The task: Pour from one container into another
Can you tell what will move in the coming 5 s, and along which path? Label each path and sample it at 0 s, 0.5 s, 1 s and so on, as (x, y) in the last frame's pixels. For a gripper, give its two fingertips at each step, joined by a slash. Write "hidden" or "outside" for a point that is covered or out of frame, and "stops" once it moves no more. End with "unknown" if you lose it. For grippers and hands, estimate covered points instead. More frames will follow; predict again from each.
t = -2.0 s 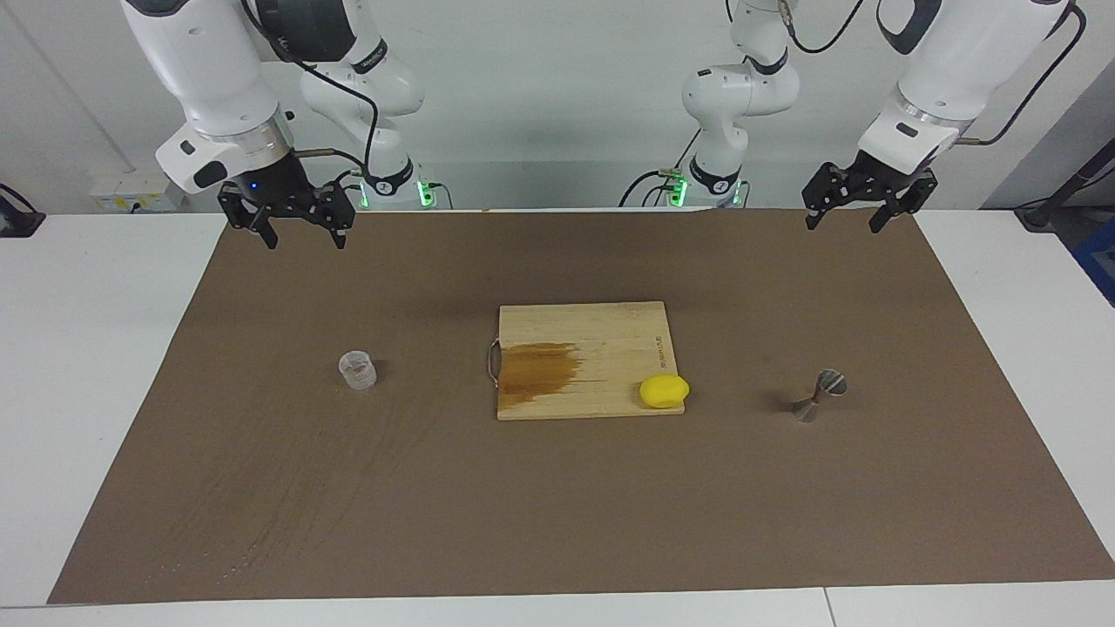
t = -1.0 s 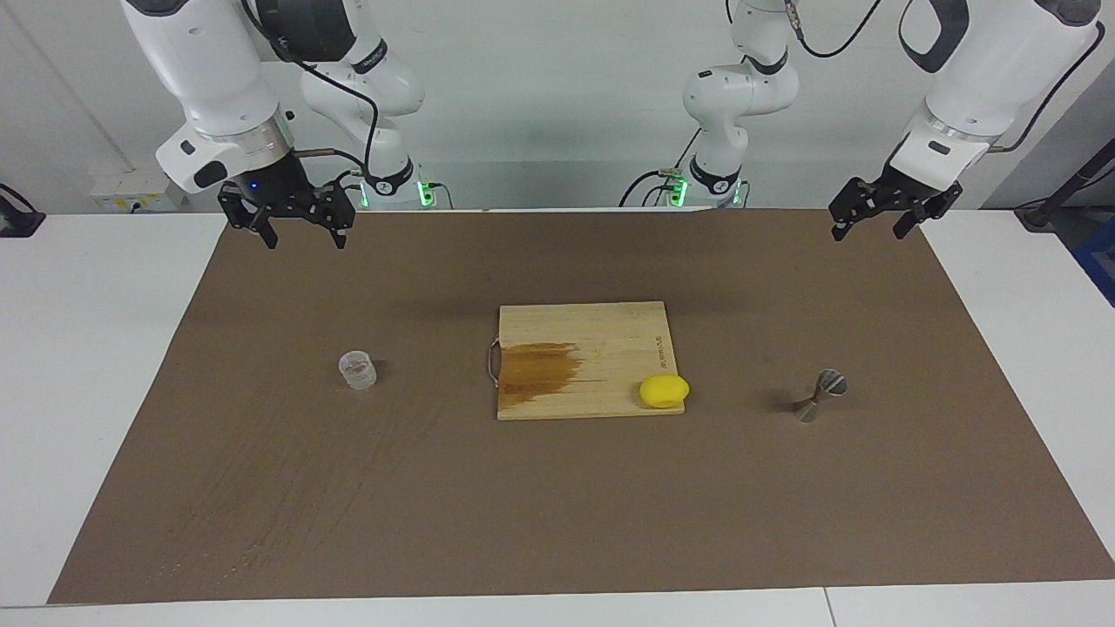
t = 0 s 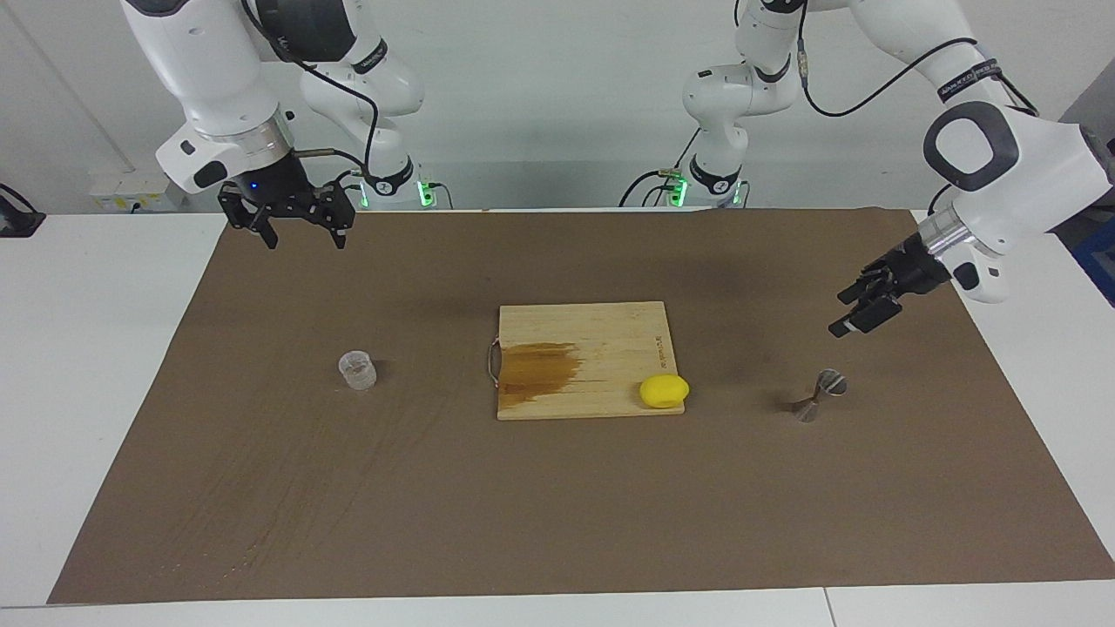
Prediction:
metal jigger: (821, 395) (821, 395) (821, 395) (821, 395) (821, 395) (798, 395) (729, 391) (603, 372) (549, 363) stops
robot's left gripper: (838, 332)/(844, 302) (875, 365)/(829, 330) (871, 385)/(824, 352) (859, 397)/(814, 366) (845, 397)/(819, 379) (841, 396)/(817, 378) (742, 390)/(721, 365) (608, 375)/(591, 350) (548, 366)/(533, 342) (549, 369)/(535, 345) (558, 376)/(535, 339)

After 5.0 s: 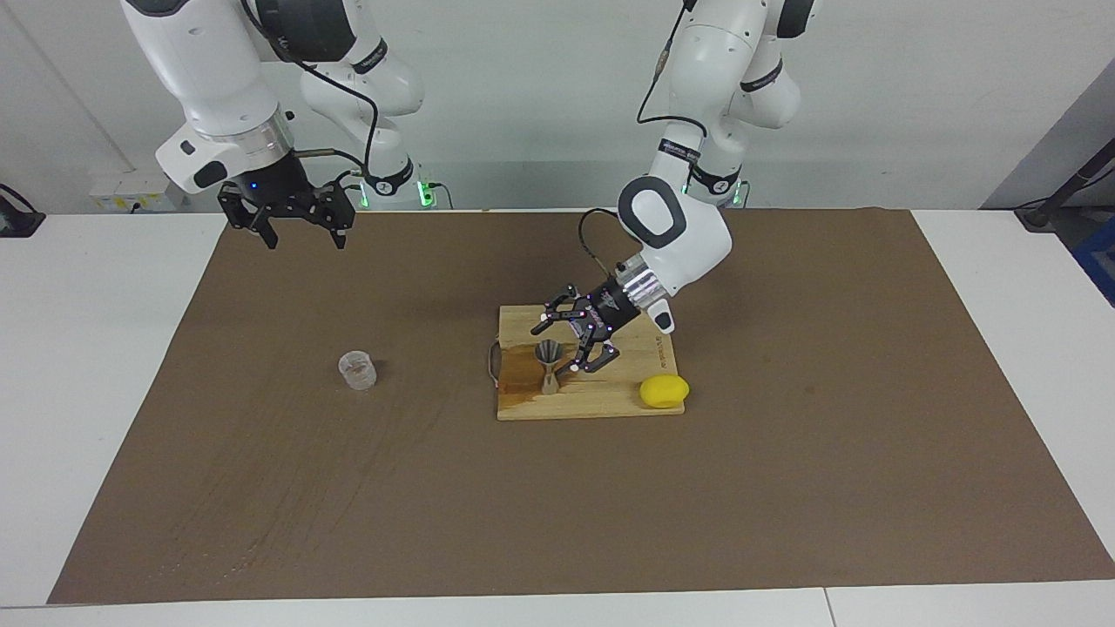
robot's left gripper: (558, 376)/(535, 339) (607, 352)/(585, 308) (755, 368)/(732, 335) (856, 376)/(846, 346) (843, 329)/(884, 310) (824, 264)/(882, 264) (817, 229)/(876, 232) (820, 222)/(879, 224) stops
robot's right gripper: (276, 243)/(339, 244) (276, 243)/(339, 243) (276, 243)/(339, 243) (276, 243)/(339, 243) (276, 243)/(339, 243) (276, 243)/(339, 243) (262, 246)/(325, 249) (277, 256)/(321, 279) (285, 291)/(299, 332) (292, 310)/(294, 355) (301, 311)/(299, 357)

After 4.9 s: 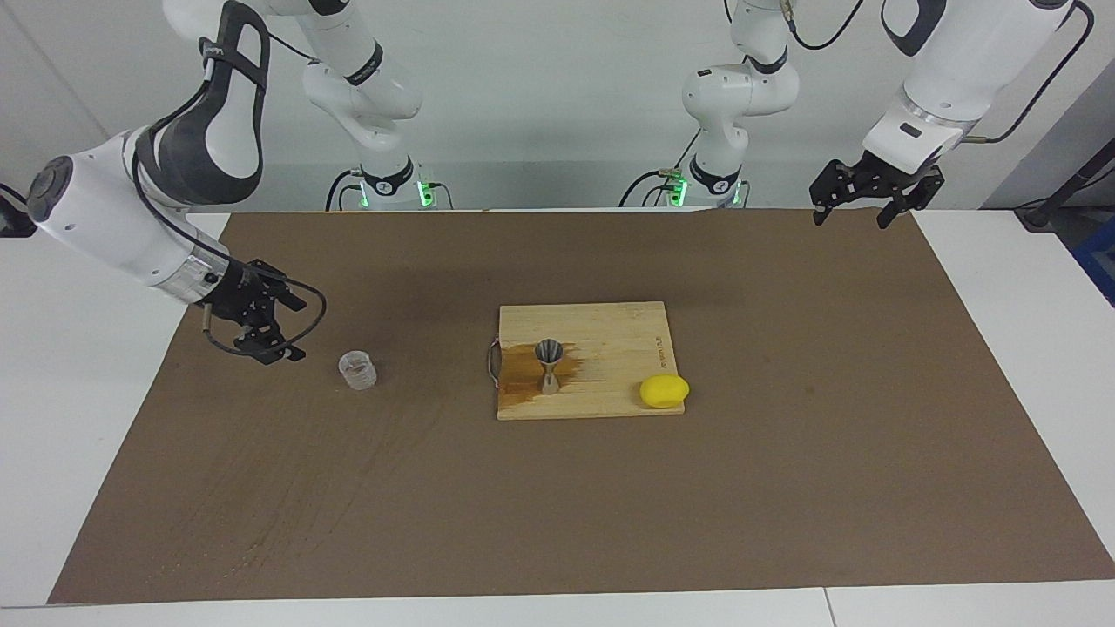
small clear cup: (357, 369) (357, 369) (357, 369) (357, 369) (357, 369) (357, 369) (358, 367) (369, 367) (420, 360) (478, 349) (507, 347)
robot's right gripper: (301, 310)/(300, 356) (296, 326)/(287, 372) (322, 350)/(313, 395) (336, 345)/(329, 389) (342, 346)/(335, 389) (359, 350)/(351, 391) (366, 352)/(359, 384) (365, 360)/(360, 383) (435, 350)/(430, 375) (477, 344)/(473, 369) (502, 345)/(500, 370)

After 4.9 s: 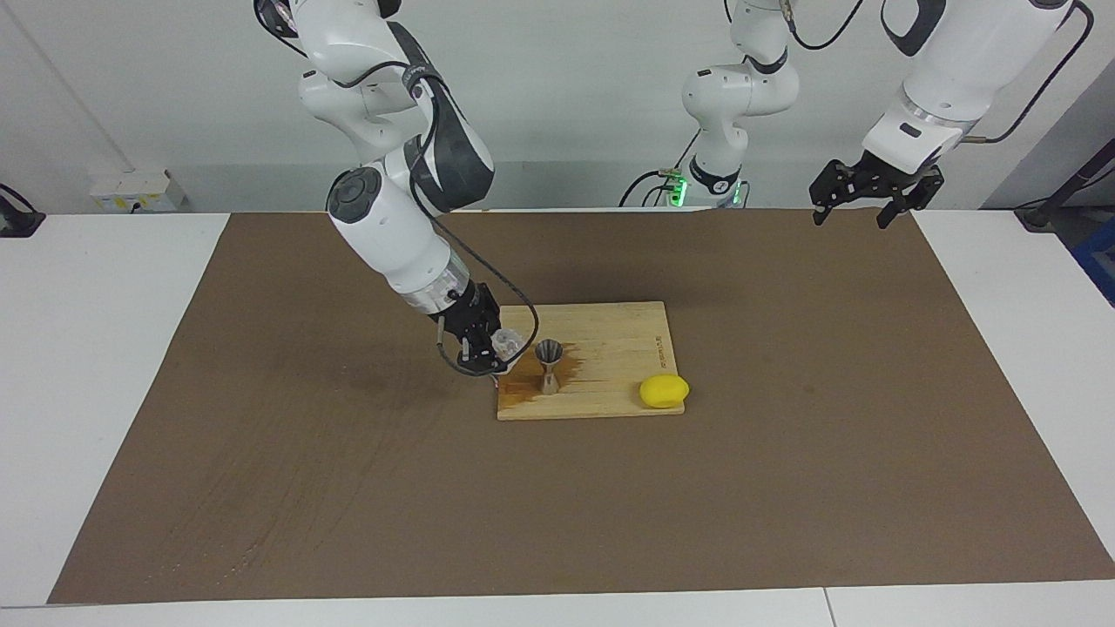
small clear cup: (507, 347) (509, 347) (512, 347) (518, 350) (522, 352) (525, 351) (530, 347) (534, 343) (533, 343) (483, 364) (435, 375)
robot's right gripper: (503, 344)/(501, 368) (503, 345)/(503, 369) (505, 344)/(505, 368) (513, 343)/(516, 367) (519, 342)/(526, 364) (519, 341)/(529, 362) (530, 337)/(535, 358) (528, 338)/(528, 362) (528, 338)/(525, 363) (486, 356)/(482, 383) (439, 368)/(432, 395)

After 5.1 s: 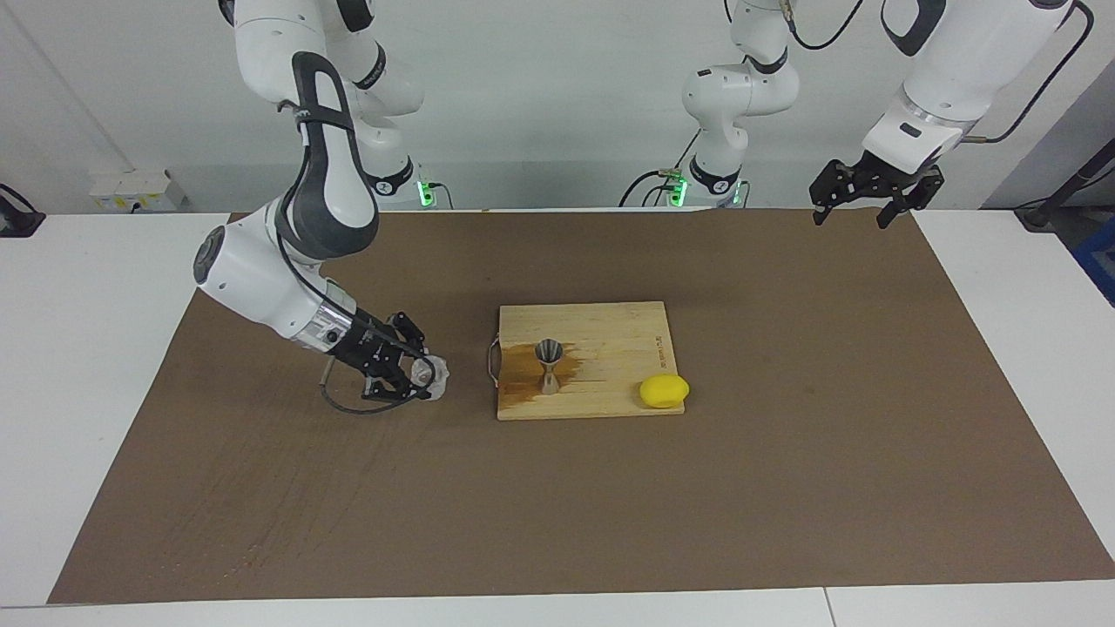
small clear cup: (429, 376) (393, 375) (365, 376) stops
robot's right gripper: (434, 369)/(427, 395) (391, 367)/(383, 392) (372, 369)/(367, 393) (374, 368)/(369, 391) (367, 365)/(360, 390) (344, 348)/(331, 392) (319, 335)/(327, 370) (316, 340)/(360, 350) (279, 283)/(337, 288) (262, 239)/(326, 245) (277, 245)/(339, 250)

